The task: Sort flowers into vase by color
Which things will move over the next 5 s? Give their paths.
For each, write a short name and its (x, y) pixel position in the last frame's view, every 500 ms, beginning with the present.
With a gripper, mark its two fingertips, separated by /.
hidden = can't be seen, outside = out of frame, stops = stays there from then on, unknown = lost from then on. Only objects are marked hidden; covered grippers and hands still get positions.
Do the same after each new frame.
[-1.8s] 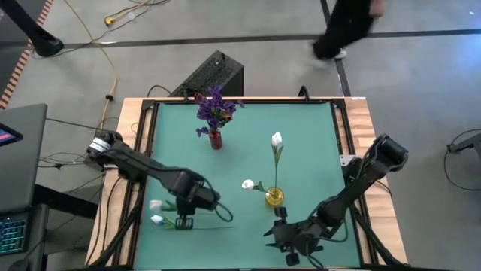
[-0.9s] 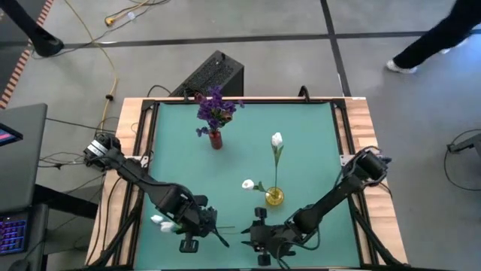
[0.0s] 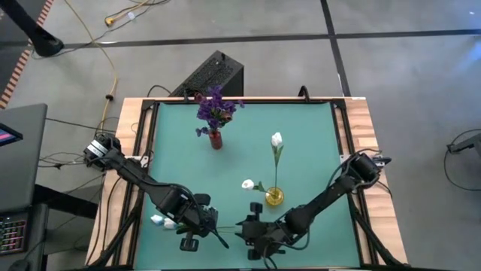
white tulip: (201, 228) (202, 228) (207, 234) (212, 251) hidden (192, 238) (192, 225) (192, 225) (196, 219) (215, 208) (240, 210)
robot's left gripper: (205, 230)/(205, 230) (206, 230)/(206, 230) (210, 228)/(208, 235) (214, 204)/(210, 218) (216, 218)/(210, 232) (220, 222)/(216, 237) (212, 226)/(207, 241) (210, 232)/(210, 232) (214, 228)/(214, 228) (228, 212)/(228, 212) (252, 216)/(252, 216)
robot's right gripper: (236, 234)/(237, 225) (237, 230)/(237, 228) (242, 234)/(242, 234) (252, 254)/(252, 254) (237, 261)/(237, 260) (228, 239)/(228, 238) (227, 231)/(227, 230) (227, 233)/(227, 231) (228, 240)/(228, 227) (265, 231)/(267, 216) (285, 216)/(290, 206)

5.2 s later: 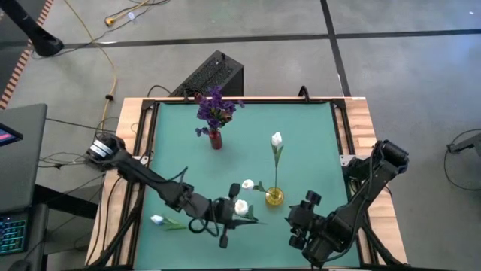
white tulip: (249, 214) (253, 209) (272, 158) (270, 158) (269, 158) (267, 159) (265, 160) (263, 161) (262, 161) (272, 168) (286, 168)
robot's left gripper: (257, 222)/(257, 222) (265, 208)/(265, 208) (275, 167)/(275, 167) (274, 171)/(274, 171) (274, 170)/(274, 170) (269, 165)/(269, 165) (268, 168)/(268, 168) (267, 173)/(267, 173) (268, 172)/(268, 172) (261, 163)/(258, 172) (227, 162)/(225, 174)
robot's right gripper: (286, 216)/(290, 206) (286, 217)/(290, 206) (285, 220)/(289, 209) (286, 222)/(289, 210) (285, 220)/(289, 209) (282, 196)/(287, 186) (266, 182)/(269, 171) (263, 177)/(266, 167) (262, 172)/(262, 171) (271, 170)/(271, 169) (280, 177)/(280, 176)

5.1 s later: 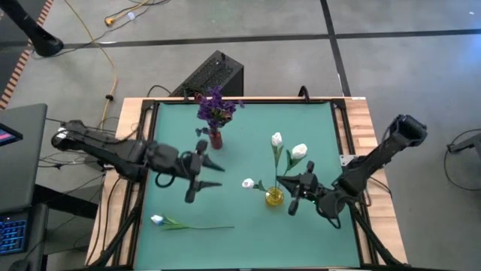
white tulip: (289, 168) (289, 170) (284, 172) (274, 180) (264, 181) stops
white tulip with blue tint: (186, 225) (186, 225) (186, 225) (186, 225) (186, 225) (186, 225) (187, 225) (187, 226) (188, 226) (197, 230) (203, 233)
robot's left gripper: (225, 170)/(223, 182) (219, 187)/(216, 199) (219, 188)/(216, 199) (219, 188)/(216, 199) (218, 191)/(214, 202) (205, 210)/(202, 221) (199, 223)/(195, 233) (186, 221)/(183, 231) (185, 223)/(184, 225) (196, 233)/(196, 233) (209, 234)/(209, 235)
robot's right gripper: (277, 177)/(277, 176) (273, 182)/(274, 181) (273, 184)/(273, 183) (269, 190)/(269, 189) (271, 194)/(274, 186) (279, 209)/(280, 198) (281, 236)/(280, 225) (273, 246)/(272, 234) (272, 246)/(271, 235) (265, 257)/(262, 244) (243, 248)/(241, 236)

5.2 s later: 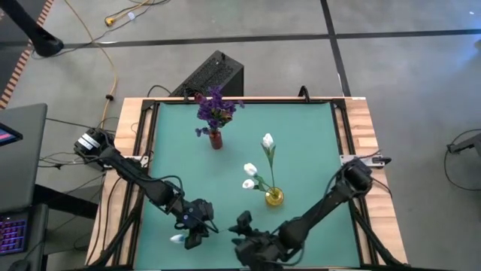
white tulip with blue tint: (206, 235) (206, 234) (206, 235) (206, 235) (207, 240) (207, 245) (209, 249) (208, 229) (206, 219) (208, 217) (212, 215)
robot's left gripper: (208, 235)/(208, 236) (208, 235)/(208, 236) (208, 235)/(208, 236) (207, 236)/(207, 237) (208, 235)/(208, 236) (219, 235)/(215, 243) (210, 211)/(206, 222) (215, 211)/(211, 222) (228, 221)/(223, 232) (226, 225)/(225, 226) (229, 223)/(229, 223)
robot's right gripper: (233, 240)/(230, 229) (232, 231)/(230, 220) (234, 231)/(233, 225) (235, 229)/(234, 225) (235, 229)/(235, 228) (240, 237)/(240, 236) (243, 248)/(242, 247) (237, 232)/(237, 232) (233, 229)/(233, 229) (233, 230)/(233, 228) (230, 233)/(230, 223)

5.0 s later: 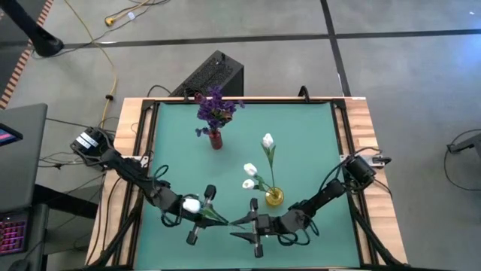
white tulip with blue tint: (211, 215) (219, 209) (219, 211) (219, 211) (219, 212) (223, 217) (243, 217) (275, 192) (284, 173) stops
robot's left gripper: (228, 223)/(228, 223) (230, 219)/(230, 219) (230, 220)/(230, 220) (229, 222)/(229, 222) (229, 223)/(229, 223) (229, 222)/(229, 223) (227, 215)/(223, 225) (227, 212)/(223, 223) stops
robot's right gripper: (230, 232)/(230, 223) (229, 232)/(229, 218) (224, 230)/(224, 221) (225, 229)/(225, 223) (225, 229)/(225, 223) (225, 225)/(225, 225) (241, 226)/(241, 225) (274, 197)/(274, 197) (278, 184)/(278, 183) stops

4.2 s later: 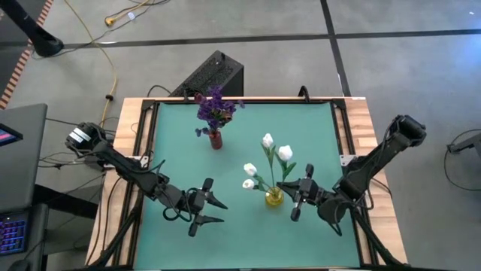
white tulip with blue tint: (283, 171) (281, 172) (279, 173) (275, 174) (269, 173) stops
robot's left gripper: (228, 209)/(225, 220) (227, 209)/(224, 220) (227, 209)/(224, 220) (227, 209)/(224, 220) (227, 209)/(224, 220) (227, 209)/(224, 220) (227, 210)/(224, 220) (229, 200)/(227, 210) (219, 166)/(218, 176) (199, 159)/(199, 168) (193, 157)/(193, 166)
robot's right gripper: (277, 184)/(277, 183) (276, 184)/(276, 183) (272, 186)/(273, 185) (272, 189)/(272, 187) (272, 189)/(273, 187) (271, 199)/(275, 187) (281, 191)/(284, 179) (286, 168)/(290, 158) (294, 147)/(296, 145) (298, 142)/(298, 142) (299, 144)/(299, 143)

